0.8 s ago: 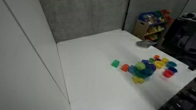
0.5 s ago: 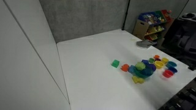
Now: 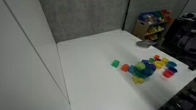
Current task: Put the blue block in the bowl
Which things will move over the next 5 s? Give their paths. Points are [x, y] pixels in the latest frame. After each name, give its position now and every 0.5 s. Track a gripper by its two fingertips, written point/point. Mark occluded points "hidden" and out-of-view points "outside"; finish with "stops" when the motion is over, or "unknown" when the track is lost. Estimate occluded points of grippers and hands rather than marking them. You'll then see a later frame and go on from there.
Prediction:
dark blue block: [145, 63] [145, 63] [145, 63] [145, 63] [145, 63] [145, 63] [145, 63] [145, 63] [145, 62] [145, 58] [150, 58]
gripper: outside/[192, 38] [182, 36]/[173, 38] [168, 40]/[158, 42] [158, 45]/[149, 47] [153, 52]/[144, 53] [152, 57]/[143, 58] [150, 60]/[142, 60] [149, 61]/[141, 61] [147, 61]/[142, 62] [148, 57]/[143, 57] [154, 56]/[148, 57]

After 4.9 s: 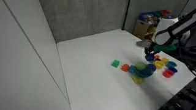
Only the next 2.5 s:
dark blue block: [150, 57] [153, 62] [152, 64] [151, 66] [150, 67] [150, 67]
gripper: [153, 56]/[147, 56] [156, 60]/[150, 61] [155, 63]/[150, 63] [154, 64]/[149, 65] [156, 64]/[148, 66] [156, 61]/[148, 64]

